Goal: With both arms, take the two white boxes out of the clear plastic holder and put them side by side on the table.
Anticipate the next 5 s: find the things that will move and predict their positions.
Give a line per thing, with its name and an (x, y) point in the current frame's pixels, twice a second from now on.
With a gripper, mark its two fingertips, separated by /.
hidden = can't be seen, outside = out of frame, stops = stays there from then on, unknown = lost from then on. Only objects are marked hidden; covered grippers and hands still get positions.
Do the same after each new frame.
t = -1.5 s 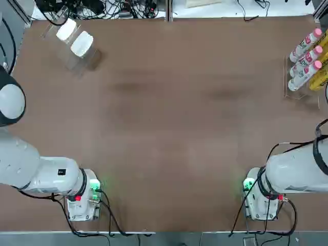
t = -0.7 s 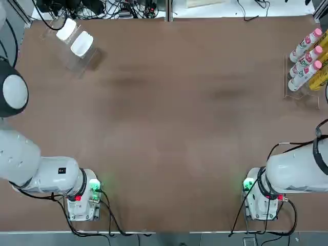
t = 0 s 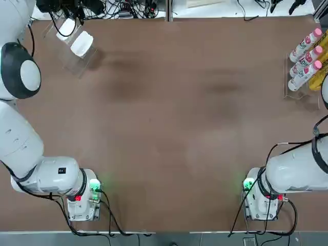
white box: (82, 44) (82, 44) (82, 44) (82, 44) (85, 44) (98, 44) (122, 52) (145, 66) (162, 79) (176, 90) (178, 89)
left gripper: (66, 18)/(82, 24) (72, 30)/(87, 37) (78, 42)/(92, 51) (80, 45)/(92, 54) (83, 42)/(92, 49) (96, 37)/(106, 45) (119, 44)/(130, 51) (141, 59)/(153, 64) (158, 72)/(170, 77) (171, 84)/(184, 88) (168, 75)/(184, 73)
right gripper: (271, 12)/(290, 14) (250, 24)/(267, 27) (228, 35)/(243, 40) (210, 45)/(223, 53) (196, 53)/(209, 63) (194, 55)/(207, 65) (194, 58)/(207, 67) (194, 59)/(207, 68) stops

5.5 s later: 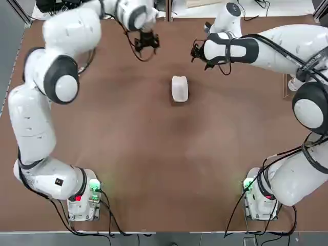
white box: (179, 89) (179, 89) (179, 89) (179, 89) (179, 89) (179, 89) (179, 89) (179, 87) (184, 77) (191, 61) (197, 51)
white box: hidden (66, 29) (66, 29) (66, 30) (66, 30) (67, 30) (65, 28) (88, 32) (110, 41) (133, 52) (152, 60)
left gripper: (138, 53)/(155, 52) (101, 33)/(119, 32) (76, 29)/(92, 33) (65, 32)/(79, 38) (63, 35)/(73, 42) (64, 33)/(71, 40) (61, 29)/(70, 36) (86, 31)/(94, 38) (109, 39)/(117, 45) (131, 51)/(140, 56) (149, 59)/(158, 64)
right gripper: (192, 61)/(205, 70) (186, 73)/(198, 81) (182, 79)/(194, 87) (181, 82)/(192, 91) (180, 84)/(191, 92) (180, 84)/(190, 92) (180, 84)/(188, 92) (180, 83)/(188, 90) (185, 72)/(193, 80) (194, 55)/(199, 65) (201, 44)/(205, 55)

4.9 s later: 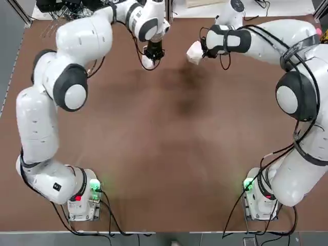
white box: (196, 52) (201, 45) (207, 37) (208, 36) (208, 38) (207, 39) (206, 40) (206, 41) stops
white box: (149, 58) (163, 70) (178, 83) (183, 86) stops
left gripper: (147, 56)/(155, 61) (161, 69)/(169, 74) (175, 82)/(184, 86) (177, 83)/(189, 84) (159, 61)/(175, 60) (134, 34)/(153, 31) (103, 26)/(122, 24) (83, 24)/(102, 23) (63, 16)/(81, 16) (59, 16)/(78, 17) (59, 15)/(77, 16)
right gripper: (200, 45)/(204, 56) (205, 40)/(208, 51) (209, 35)/(212, 45) (209, 35)/(212, 45) (208, 35)/(211, 46) (207, 36)/(210, 47) (206, 36)/(209, 48) (206, 36)/(209, 49) (205, 35)/(209, 52) (204, 35)/(210, 53) (203, 39)/(212, 55)

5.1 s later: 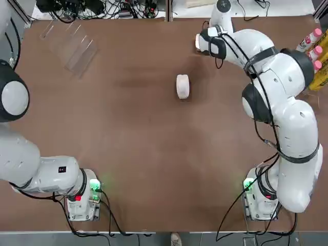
white box: (182, 87) (182, 87) (182, 87) (182, 87) (182, 87) (182, 87) (182, 87) (183, 86) (184, 83) (191, 71) (204, 55)
right gripper: (202, 40)/(212, 55) (199, 46)/(210, 59) (195, 55)/(206, 63) (190, 65)/(201, 68) (186, 73)/(197, 75) (181, 80)/(193, 84) (181, 81)/(191, 86) (182, 81)/(191, 86) (183, 76)/(191, 82) (192, 61)/(199, 68) (208, 46)/(212, 56)

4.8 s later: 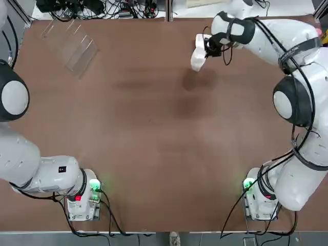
white box: (198, 59) (211, 50) (224, 41) (235, 35) (232, 40) (229, 44) (228, 45) (225, 48) stops
right gripper: (203, 48)/(207, 57) (215, 43)/(219, 53) (227, 39)/(231, 49) (238, 35)/(242, 46) (234, 39)/(238, 50) (231, 42)/(235, 54) (230, 43)/(234, 55) (229, 42)/(235, 56) (228, 42)/(235, 55) stops

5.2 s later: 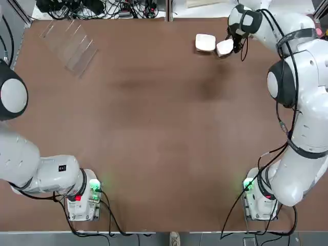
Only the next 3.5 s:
right gripper: (225, 39)/(236, 52) (225, 39)/(237, 49) (225, 39)/(238, 46) (229, 35)/(243, 41) (236, 29)/(251, 34) (243, 23)/(258, 28) (258, 8)/(276, 11) (271, 1)/(290, 4)

